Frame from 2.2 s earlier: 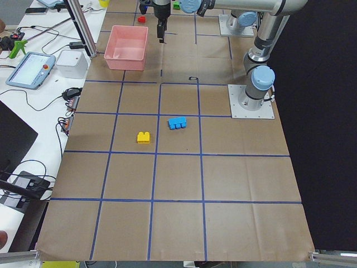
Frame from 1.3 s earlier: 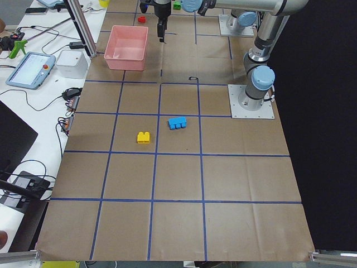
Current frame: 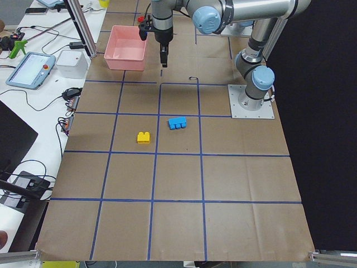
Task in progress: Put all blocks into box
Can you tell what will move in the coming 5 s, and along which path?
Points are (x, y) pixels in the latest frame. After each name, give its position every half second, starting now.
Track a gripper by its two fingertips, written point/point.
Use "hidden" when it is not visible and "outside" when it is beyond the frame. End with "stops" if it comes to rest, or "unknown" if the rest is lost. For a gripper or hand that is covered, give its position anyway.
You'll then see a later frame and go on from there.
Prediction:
blue block: (177, 123) (177, 123) (177, 123) (177, 123) (177, 123) (177, 123) (177, 123) (177, 123) (178, 122) (172, 114) (163, 103)
robot's left gripper: (165, 69)/(166, 55) (175, 98)/(172, 82) (177, 107)/(173, 91) (175, 119)/(171, 105) (172, 129)/(169, 115) (173, 132)/(169, 119) (175, 131)/(171, 118) (176, 131)/(173, 118) (177, 129)/(174, 118) (178, 126)/(176, 117) (167, 118)/(165, 108)
robot's right gripper: (174, 1)/outside (174, 1)/outside (174, 0)/outside outside outside outside outside (177, 0)/outside (177, 4)/outside (177, 6)/(179, 1) (177, 7)/(179, 1)

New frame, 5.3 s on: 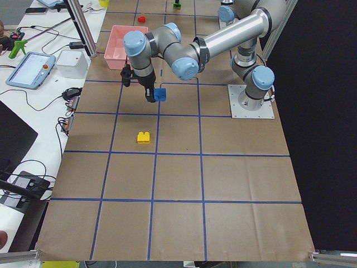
blue block: (157, 95) (141, 66) (132, 48) (129, 46) (129, 51) (129, 54) (129, 58) hidden hidden (129, 58) (129, 58)
green block: (177, 5) hidden hidden (148, 8) (144, 18) (138, 33) (132, 49) (134, 49) stops
robot's left gripper: (154, 102)/(153, 92) (133, 72)/(136, 64) (126, 49)/(129, 42) (125, 50)/(127, 44) (124, 51)/(126, 45) (120, 46)/(123, 36) (117, 49)/(120, 38) (118, 80)/(120, 67) (129, 120)/(130, 104) (140, 138)/(141, 122) (146, 144)/(146, 129)
robot's right gripper: (177, 7)/(178, 2) (176, 0)/outside outside (151, 7)/(148, 5) (140, 17)/(137, 15) (133, 21)/(130, 19) (131, 22)/(125, 18) (132, 19)/(126, 15) outside (145, 0)/outside (145, 15)/(145, 9)

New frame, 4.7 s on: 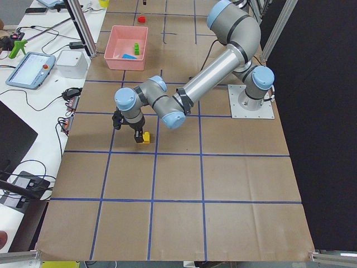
yellow block: (143, 137) (143, 138) (143, 138) (143, 139) (143, 139) (133, 123) (124, 106) (118, 90) (119, 74) (121, 57) (123, 51)
red block: (142, 19) (142, 19) (142, 19) (142, 20) (142, 19) (136, 20) (130, 21) (126, 26) (127, 35) (128, 45) (129, 48)
robot's left gripper: (143, 141)/(143, 125) (146, 145)/(146, 130) (146, 145)/(145, 131) (145, 144)/(145, 134) (145, 143)/(145, 134) (141, 140)/(141, 131) (128, 122)/(129, 113) (118, 89)/(120, 80) (121, 68)/(121, 60) (123, 59)/(122, 52) (126, 52)/(125, 45)
robot's right gripper: (145, 6)/outside (145, 18)/(145, 11) (143, 20)/(143, 13) (143, 22)/(143, 15) (143, 21)/(143, 17) (145, 11)/(145, 9) (136, 9)/(135, 6) (126, 29)/(125, 28) (126, 32)/(124, 30) (128, 25)/(125, 21) (150, 1)/outside

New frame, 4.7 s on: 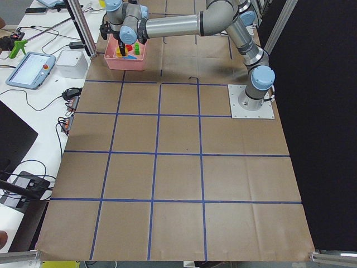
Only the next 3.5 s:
yellow block: (122, 52) (124, 50) (128, 49) (132, 49) stops
robot's left gripper: (124, 56)/(123, 49) (127, 51)/(125, 45) (124, 48)/(124, 38) (130, 43)/(132, 33) (148, 50)/(152, 38) (162, 44)/(164, 32) stops
robot's right gripper: (133, 19)/(131, 15) outside outside outside stops

